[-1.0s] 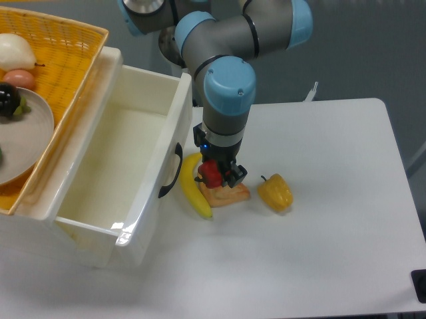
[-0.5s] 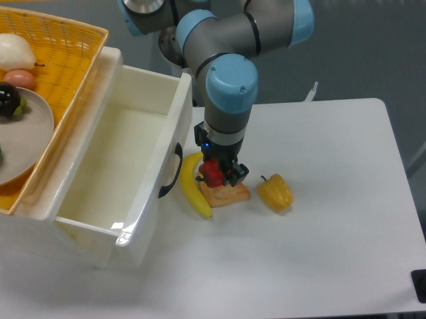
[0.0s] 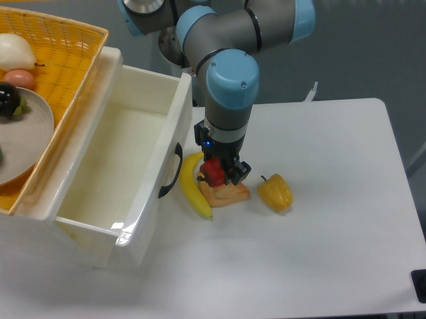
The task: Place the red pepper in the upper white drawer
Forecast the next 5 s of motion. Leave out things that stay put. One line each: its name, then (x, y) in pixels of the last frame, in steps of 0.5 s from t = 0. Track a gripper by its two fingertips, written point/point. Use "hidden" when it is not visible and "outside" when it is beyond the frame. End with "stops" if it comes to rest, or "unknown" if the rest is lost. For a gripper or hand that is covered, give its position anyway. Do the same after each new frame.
red bell pepper: (213, 172) (222, 168) (217, 167) (203, 161) (180, 153) (150, 145) (136, 140) (125, 135) (123, 136) (122, 139) (122, 142)
gripper: (219, 179)/(207, 165) (229, 175)/(216, 161) (225, 177)/(205, 169) (212, 167)/(190, 161) (191, 157)/(167, 151) (159, 152)/(135, 144) (139, 148)/(117, 138) (133, 141)/(111, 131) (131, 143)/(109, 133) (131, 146)/(110, 137) (130, 149)/(109, 139)

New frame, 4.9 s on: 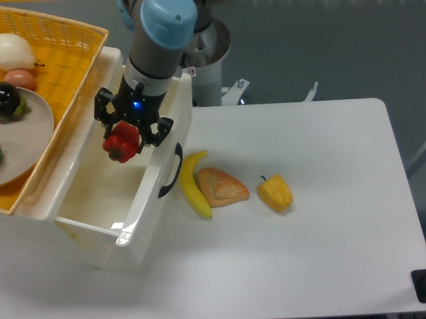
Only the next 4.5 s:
red bell pepper: (122, 142) (122, 145) (120, 146) (118, 147) (118, 151) (127, 164) (136, 178) (139, 180) stops
gripper: (130, 149)/(109, 139) (131, 152)/(109, 142) (130, 153)/(109, 143) (128, 154)/(106, 143) (127, 154)/(103, 142) (130, 156)/(101, 142) (132, 156)/(100, 140) (132, 156)/(101, 141) (139, 156)/(108, 141) (164, 156)/(128, 139)

